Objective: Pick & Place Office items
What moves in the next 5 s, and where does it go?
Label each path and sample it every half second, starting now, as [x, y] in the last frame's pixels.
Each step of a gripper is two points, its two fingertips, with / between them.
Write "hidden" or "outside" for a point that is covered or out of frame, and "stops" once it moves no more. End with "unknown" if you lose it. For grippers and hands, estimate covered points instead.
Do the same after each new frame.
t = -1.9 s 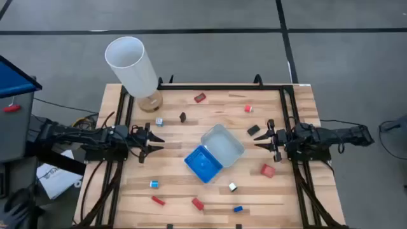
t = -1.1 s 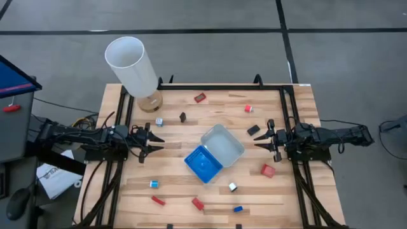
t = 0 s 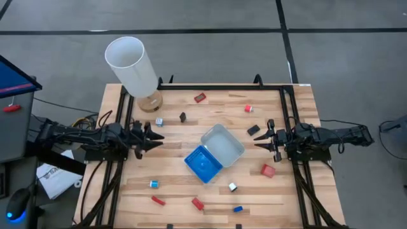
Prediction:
robot's left gripper: [165, 138]/[164, 143] [164, 137]/[163, 139] [168, 136]/[168, 137] [167, 130]/[165, 132] [165, 127]/[163, 130] [161, 124]/[158, 127] [157, 122]/[153, 125] [156, 121]/[152, 124] [155, 120]/[152, 124] [152, 119]/[148, 122] [152, 120]/[146, 125]
robot's right gripper: [255, 144]/[254, 140] [255, 144]/[254, 140] [263, 136]/[261, 132] [296, 102]/[293, 100] [297, 101]/[293, 100] [313, 90]/[309, 86] [325, 80]/[321, 77] [292, 96]/[288, 92] [260, 130]/[258, 123] [263, 180]/[265, 171] [263, 188]/[269, 173]

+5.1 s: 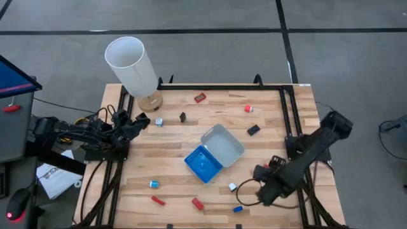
red square box: [268, 170] hidden hidden hidden hidden hidden hidden hidden [221, 136] [219, 142] [219, 146]
robot's left gripper: [151, 121]/[146, 126] [149, 119]/[142, 124] [154, 114]/[148, 118] [161, 111]/[156, 115] [161, 110]/[156, 115] [162, 111]/[156, 116] [161, 113]/[155, 118] [155, 119]/[148, 125] [140, 117]/[132, 124] stops
robot's right gripper: [263, 186]/[269, 170] [259, 182]/[265, 165] [263, 182]/[270, 167] [266, 180]/[272, 166] [266, 179]/[271, 165] [265, 179]/[269, 169] [258, 182]/[262, 175] [227, 160]/[232, 157] [216, 145]/[222, 140] [219, 151]/[224, 145] [216, 149]/[222, 143]

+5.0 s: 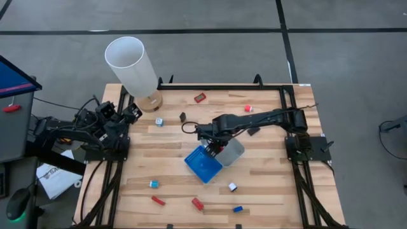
robot's left gripper: [138, 118]/[129, 126] [137, 119]/[129, 126] [137, 119]/[129, 126] [137, 119]/[129, 127] [137, 119]/[129, 127] [144, 126]/[135, 133] [171, 157]/[166, 165] [184, 183]/[177, 196] [193, 192]/[186, 205] [198, 193]/[192, 205] [199, 196]/[192, 208]
robot's right gripper: [216, 149]/[222, 143] [219, 148]/[225, 142] [219, 146]/[226, 140] [220, 147]/[227, 140] [221, 146]/[227, 139] [214, 152]/[221, 144] [223, 162]/[230, 153] [235, 185]/[241, 175] [241, 198]/[245, 187] [239, 199]/[243, 188] [238, 198]/[242, 188]

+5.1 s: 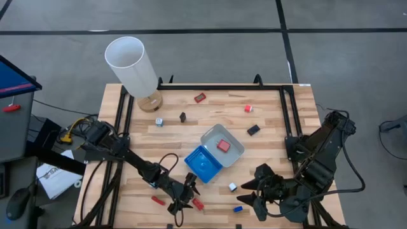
red rectangular block: [198, 204] [198, 204] [198, 204] [198, 204] [209, 192] [216, 168] [220, 149] [219, 141] [223, 142] [223, 145] [221, 148]
robot's left gripper: [199, 196]/[193, 208] [200, 195]/[193, 207] [198, 199]/[193, 207] [197, 201]/[194, 206] [208, 194]/[206, 200] [212, 148]/[213, 153] [220, 144]/[222, 149] [215, 139]/[218, 143] [218, 142]/[222, 145] [223, 145]/[226, 147] [222, 144]/[226, 146]

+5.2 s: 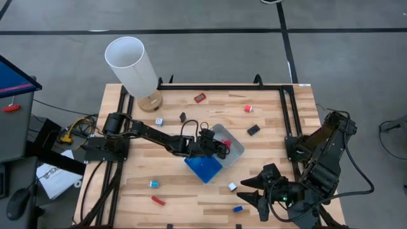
light blue and white stamp: [154, 184] [154, 184] [154, 184] [154, 184] hidden [154, 184] [154, 184] [154, 184] hidden [172, 181] hidden
robot's left gripper: [222, 142]/[226, 144] [226, 138]/[230, 140] [222, 144]/[223, 151] [181, 189]/[178, 196] [163, 183]/[162, 190] [155, 179]/[152, 190] [154, 178]/[152, 189] [155, 177]/[153, 188] [156, 178]/[155, 187] [177, 179]/[177, 184] [207, 149]/[209, 154]

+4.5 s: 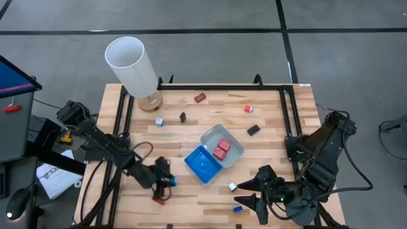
light blue and white stamp: [172, 181] hidden hidden hidden hidden [220, 143] stops
blue plastic lid: [203, 163] [203, 163] [203, 163] [203, 163] [203, 163] [203, 163] [203, 163] [203, 163] [203, 163] [195, 156] [190, 151]
white and black cube: [233, 187] [233, 187] [233, 187] [233, 187] [233, 187] [233, 187] [233, 187] hidden hidden [245, 183] [252, 178]
robot's left gripper: [177, 179]/[177, 184] [207, 149]/[209, 154] [221, 138]/[224, 142] [220, 137]/[224, 144] [217, 147]/[217, 158] [186, 178]/[185, 192] [170, 179]/[167, 197] [167, 181]/[163, 198] [163, 180]/[160, 194] [152, 181]/[150, 192] [149, 166]/[152, 177]
robot's right gripper: [235, 198]/[238, 187] [235, 198]/[238, 187] [238, 202]/[240, 191] [240, 204]/[242, 192] [247, 215]/[248, 202] [236, 203]/[242, 198] [231, 196]/[238, 190] [229, 192]/[236, 186] [231, 188]/[235, 185] [228, 198]/[229, 196] [234, 183]/[234, 183]

